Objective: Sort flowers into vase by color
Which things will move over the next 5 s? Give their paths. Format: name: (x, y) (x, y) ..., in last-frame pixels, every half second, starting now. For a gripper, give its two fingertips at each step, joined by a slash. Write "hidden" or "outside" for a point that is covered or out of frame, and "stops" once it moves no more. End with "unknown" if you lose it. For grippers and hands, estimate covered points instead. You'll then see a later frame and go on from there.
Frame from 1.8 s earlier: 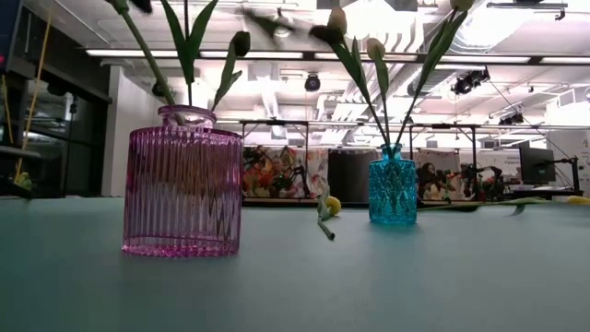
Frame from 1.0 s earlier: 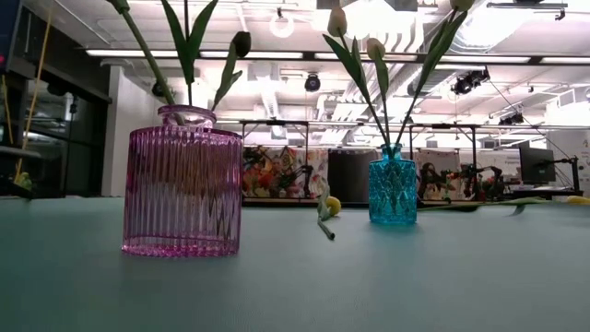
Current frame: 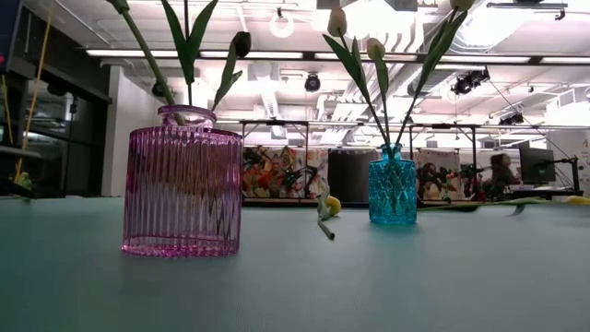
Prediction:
dark purple tulip: hidden hidden (218, 32) (207, 41) (203, 52) (197, 69) (184, 104) (184, 107) stops
robot's right gripper: outside outside outside (206, 3)/(206, 3) (202, 16)/(202, 16) (195, 8)/(201, 17) outside/(239, 14) (341, 4)/(362, 20) (448, 94)/(485, 100) (483, 168)/(513, 178) (467, 195)/(487, 204)

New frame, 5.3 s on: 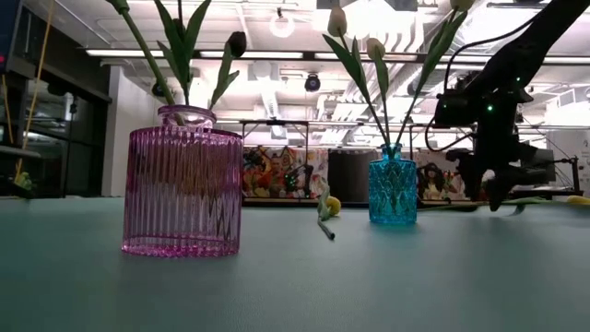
yellow tulip: (514, 203) (501, 202) (441, 39) hidden hidden hidden hidden (257, 12) (226, 32) (207, 46) (204, 52)
robot's right gripper: (476, 202)/(493, 210) (493, 212)/(494, 212) (426, 89)/(426, 89) outside outside outside outside outside outside outside outside

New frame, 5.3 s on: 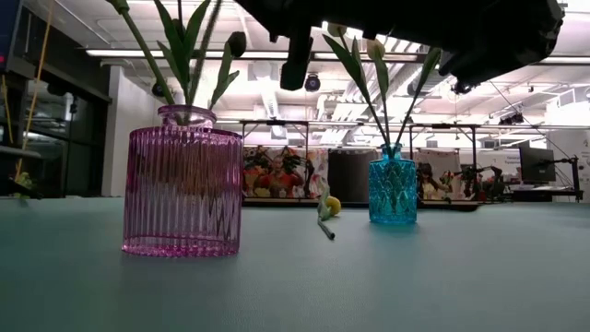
yellow tulip: (203, 55) (215, 73) (218, 74) (217, 74) (217, 74) (211, 74) (217, 74) stops
yellow tulip: (326, 211) (326, 211) (326, 211) (326, 211) (326, 211) (324, 212) (341, 219) (410, 222) (429, 223) (434, 223) (435, 223)
robot's right gripper: outside outside outside/(287, 44) (387, 139)/(423, 187) (315, 216)/(359, 231) (317, 245)/(356, 247) (404, 229)/(405, 229) outside outside outside outside

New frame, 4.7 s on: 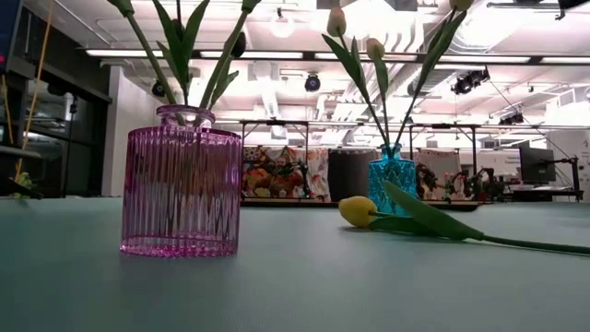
robot's right gripper: outside outside (569, 93)/outside (483, 124)/(514, 164) (456, 135)/(483, 169) (479, 140)/(497, 173) (451, 146)/(471, 176) (451, 132)/(471, 168) (432, 133)/(455, 167) (433, 132)/(459, 167) (422, 121)/(447, 160)

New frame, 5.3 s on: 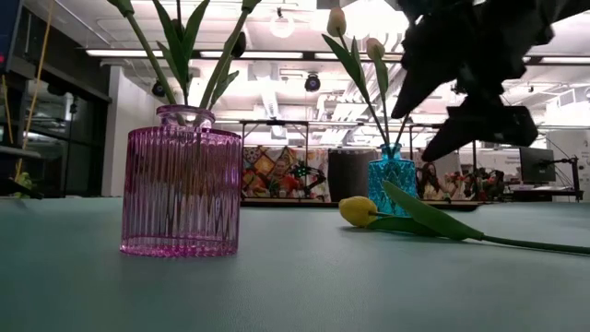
yellow tulip: (435, 223) (435, 223) (435, 223) (435, 223) (489, 122) (564, 11) hidden (176, 18) (190, 39) (202, 51) (208, 53)
robot's right gripper: (401, 123)/(429, 160) (386, 100)/(414, 141) (409, 182)/(431, 187) (410, 234)/(429, 229) (401, 140)/(401, 141) outside outside outside outside outside outside

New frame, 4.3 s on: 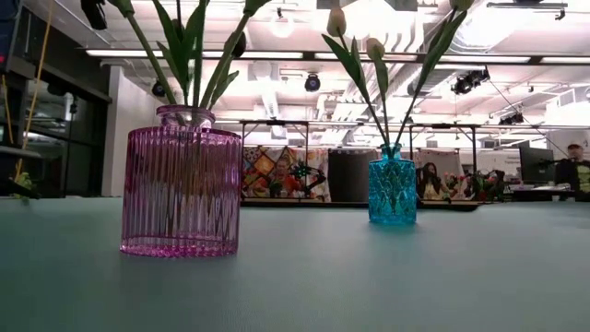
yellow tulip: (199, 51) (205, 52) (209, 54) (204, 58) (210, 59) stops
robot's right gripper: outside outside outside outside outside outside outside outside outside (472, 76)/(472, 76) (448, 86)/(448, 86)

